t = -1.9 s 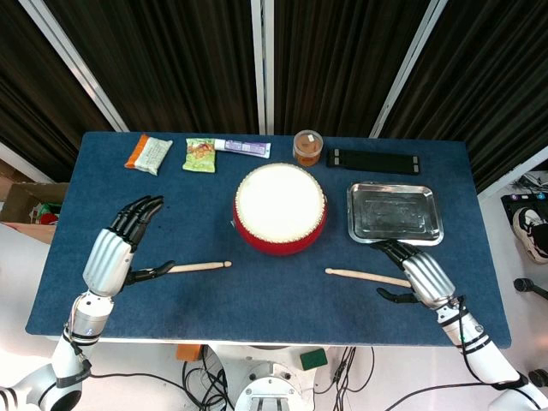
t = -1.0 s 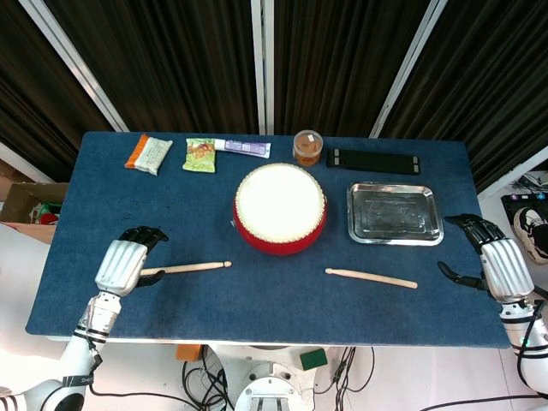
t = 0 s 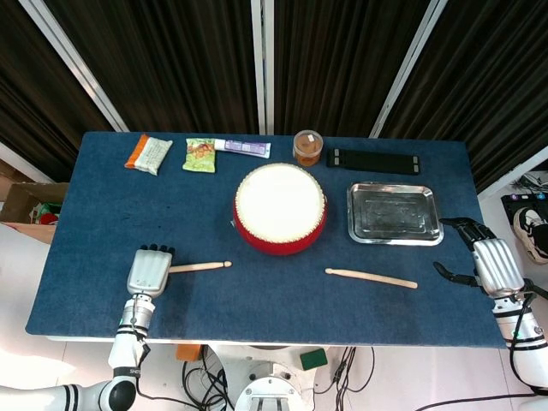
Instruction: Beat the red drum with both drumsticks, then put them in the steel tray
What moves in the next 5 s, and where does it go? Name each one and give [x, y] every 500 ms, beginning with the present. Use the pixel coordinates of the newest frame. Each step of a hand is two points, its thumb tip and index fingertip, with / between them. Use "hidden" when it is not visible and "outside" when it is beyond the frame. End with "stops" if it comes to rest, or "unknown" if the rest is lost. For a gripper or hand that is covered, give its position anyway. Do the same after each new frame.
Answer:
wooden drumstick: [185, 268] [185, 268] [185, 267] [183, 265] [192, 264] [210, 267] [210, 269] [208, 269] [205, 268] [194, 253] [200, 237]
wooden drumstick: [371, 277] [371, 277] [371, 277] [371, 277] [371, 277] [371, 277] [371, 277] [371, 277] [371, 274] [364, 268] [370, 228]
left robot hand: [168, 276]/[174, 252] [166, 274]/[172, 253] [164, 274]/[170, 255] [164, 271]/[169, 255] [172, 270]/[175, 260] [187, 271]/[190, 262] [188, 273]/[191, 263] [186, 273]/[190, 264] [184, 271]/[188, 262] [174, 260]/[176, 250] [179, 242]/[181, 232]
right robot hand: [434, 263]/[439, 220] [435, 264]/[440, 222] [435, 265]/[441, 223] [435, 273]/[440, 230] [420, 286]/[419, 260] [399, 287]/[398, 267] [392, 285]/[391, 269] [391, 284]/[389, 268] [390, 283]/[389, 267] [385, 275]/[383, 260] [397, 235]/[395, 221]

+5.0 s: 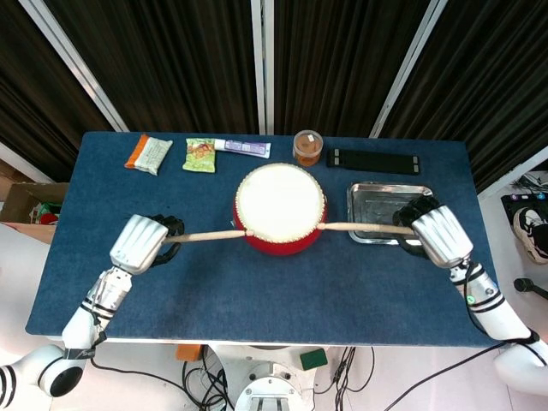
wooden drumstick: [200, 237] [219, 207] [234, 209] [232, 206] [228, 202] [228, 204] [219, 200] [221, 202] [227, 204] [236, 202] [253, 197]
wooden drumstick: [370, 228] [360, 198] [348, 190] [344, 189] [342, 185] [349, 193] [391, 200] [397, 211] [396, 218] stops
left robot hand: [179, 242]/[181, 232] [196, 211]/[204, 197] [213, 212]/[223, 197] [211, 208]/[220, 194] [207, 205]/[215, 191] [206, 208]/[214, 193] [194, 206]/[199, 192] [195, 208]/[200, 194] [202, 209]/[207, 195] [213, 206]/[220, 192] [230, 202]/[237, 187]
right robot hand: [397, 235]/[395, 221] [384, 203]/[378, 187] [372, 193]/[363, 177] [367, 193]/[359, 177] [366, 190]/[358, 173] [373, 197]/[364, 182] [416, 208]/[411, 191] [420, 219]/[414, 200] [420, 227]/[409, 195] [409, 217]/[402, 175] [354, 202]/[346, 164]

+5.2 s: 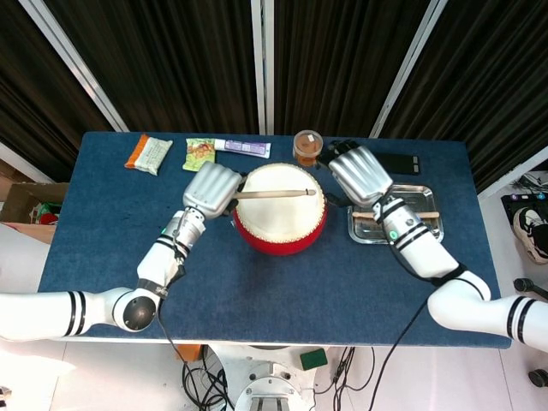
wooden drumstick: [261, 194] [262, 194] [263, 194] [262, 194] [262, 192] [264, 190] [288, 183] [403, 187] [414, 216] [400, 212] [398, 198]
left robot hand: [237, 199]/[245, 184] [239, 199]/[247, 182] [239, 199]/[247, 182] [239, 199]/[247, 182] [234, 200]/[244, 176] [221, 200]/[235, 164] [186, 198]/[194, 150] [153, 204]/[153, 155] [153, 203]/[152, 153] [150, 206]/[146, 156] [134, 213]/[130, 162]
right robot hand: [327, 196]/[318, 160] [293, 201]/[283, 175] [280, 201]/[271, 180] [276, 199]/[267, 180] [272, 197]/[264, 180] [270, 196]/[264, 179] [299, 190]/[295, 174] [414, 198]/[415, 181] [421, 223]/[423, 205] [409, 218]/[410, 200] [417, 214]/[413, 184]

